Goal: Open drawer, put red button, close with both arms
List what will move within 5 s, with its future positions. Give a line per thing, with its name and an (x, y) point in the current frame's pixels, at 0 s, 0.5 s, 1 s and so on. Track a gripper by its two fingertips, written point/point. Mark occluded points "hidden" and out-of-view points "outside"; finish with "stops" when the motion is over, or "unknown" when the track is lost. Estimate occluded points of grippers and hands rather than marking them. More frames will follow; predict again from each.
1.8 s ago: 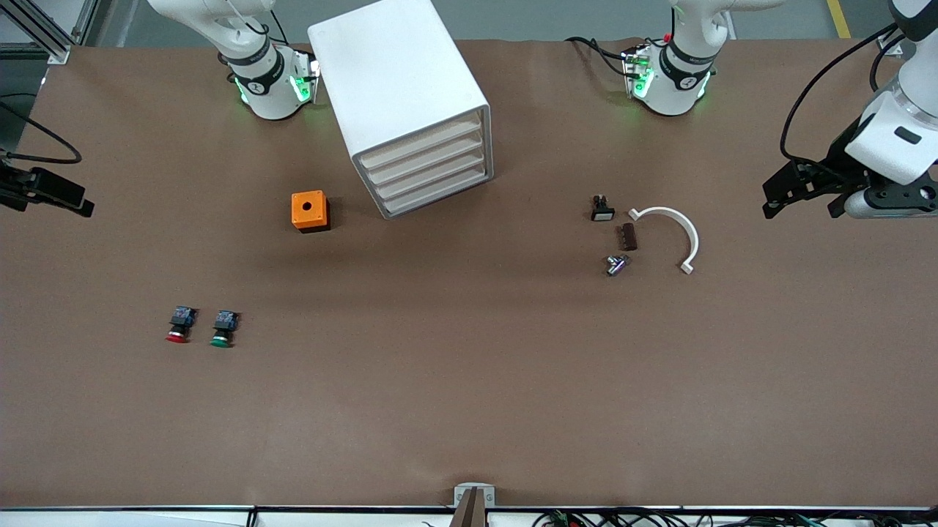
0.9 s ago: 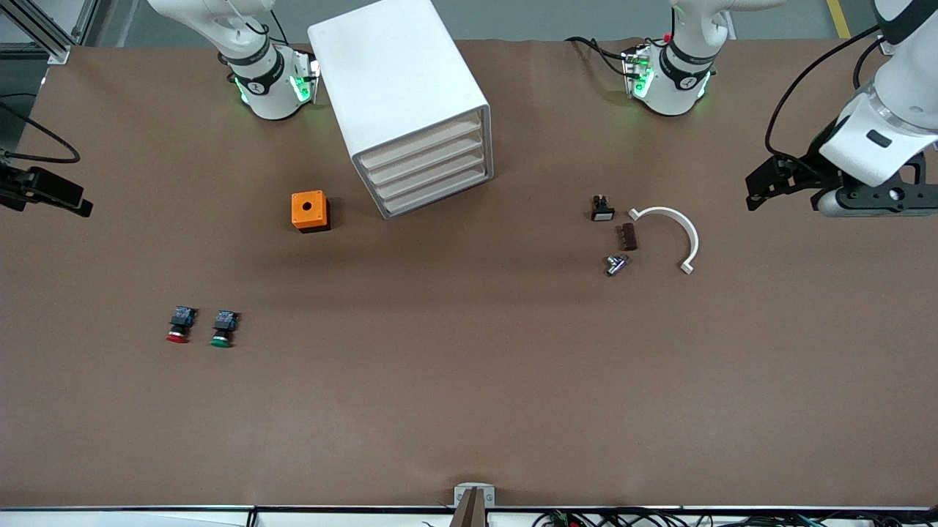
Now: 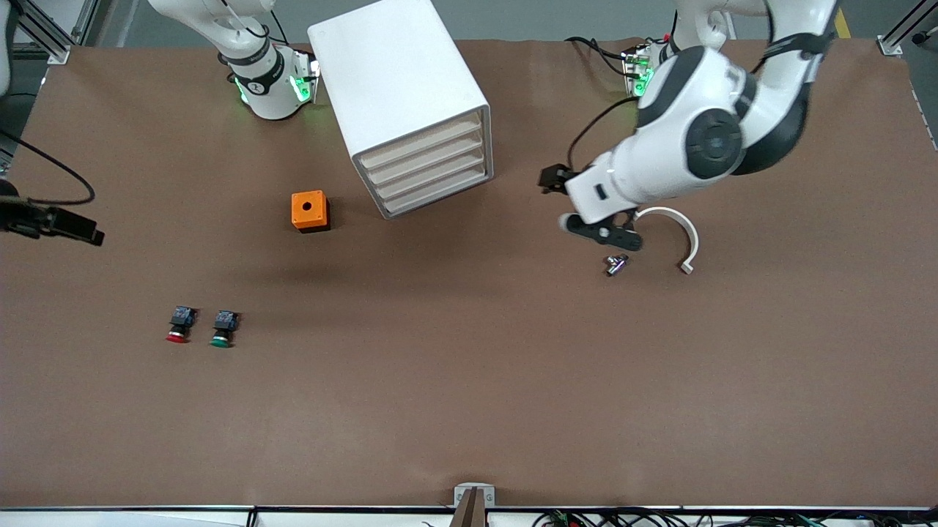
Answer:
red push button: (180, 324) (180, 324) (180, 324) (180, 324) (180, 324) (180, 324) (180, 324) (180, 324) (176, 324) (179, 311) (204, 273)
white drawer: (403, 119) (403, 119) (403, 119) (403, 119) (403, 119) (403, 119) (403, 119) (403, 119) (403, 119) (410, 131) (426, 162)
robot's left gripper: (545, 190)/(589, 204) (464, 191)/(501, 206) (443, 185)/(469, 204) (448, 174)/(463, 193) (450, 166)/(462, 183) (438, 155)/(447, 170) (430, 151)/(437, 166) (425, 150)/(431, 162) (421, 154)/(423, 157) (426, 167)/(427, 170) (442, 202)/(444, 204)
robot's right gripper: (42, 233)/(100, 239) (96, 278)/(144, 285) (127, 293)/(170, 299) (144, 307)/(183, 313) (158, 310)/(196, 315) (165, 315)/(194, 320) (171, 317)/(190, 320) (173, 318)/(188, 321) (168, 317)/(184, 320) (171, 303)/(187, 306) (198, 261)/(216, 267)

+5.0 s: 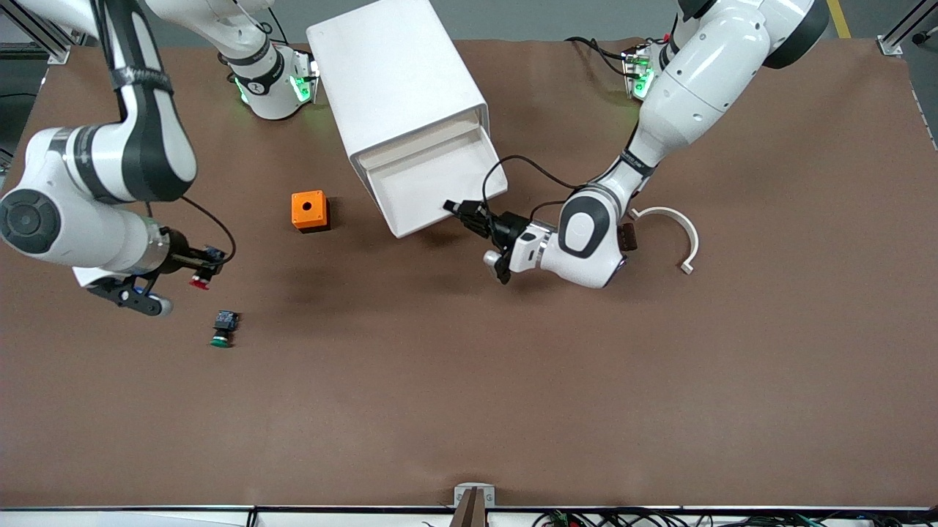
red push button: (205, 271) (281, 247) (356, 222) (408, 211) (432, 208) (440, 210) (444, 212) (446, 212) (446, 212) (446, 212) (439, 204)
white drawer: (427, 164) (434, 178) (441, 192) (444, 198) (444, 198) (444, 198) (444, 198) (444, 198) (444, 198) (444, 198) (437, 188)
robot's left gripper: (444, 204)/(445, 207) (467, 232)/(468, 234) (469, 235)/(472, 238) (490, 250)/(511, 258) (549, 275)/(582, 288) (570, 296)/(611, 297) (556, 309)/(598, 297) (524, 297)/(563, 283) (504, 287)/(542, 272) (483, 271)/(520, 255) (460, 252)/(498, 237)
robot's right gripper: (201, 258)/(219, 265) (289, 222)/(305, 234) (364, 205)/(377, 219) (416, 191)/(427, 206) (439, 195)/(448, 210) (444, 195)/(453, 210) (443, 199)/(452, 214) (440, 188)/(460, 220) (393, 185)/(417, 225) (263, 193)/(301, 225) (165, 219)/(209, 237)

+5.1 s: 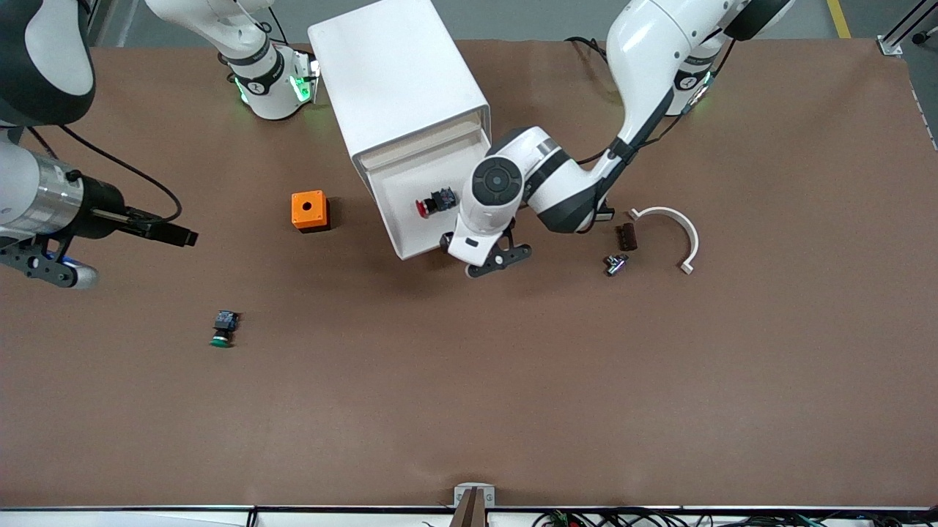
red push button: (437, 202) (425, 172) hidden hidden hidden hidden hidden hidden hidden hidden hidden
white drawer: (435, 186) (421, 155) (412, 137) (404, 120) stops
robot's left gripper: (455, 246)/(492, 232) (431, 218)/(468, 205) (415, 194)/(451, 181) (405, 178)/(441, 165) (410, 192)/(447, 180) (456, 256)/(493, 239) (514, 298)/(553, 284) (600, 303)/(646, 298) (710, 267)/(762, 265) (741, 230)/(797, 228) (755, 215)/(813, 213)
robot's right gripper: (150, 222)/(195, 238) (95, 231)/(147, 239) (53, 216)/(106, 221) (44, 214)/(99, 219) (40, 215)/(96, 220) (35, 215)/(92, 219) (34, 215)/(91, 219) (34, 215)/(91, 219) (31, 214)/(88, 219) stops

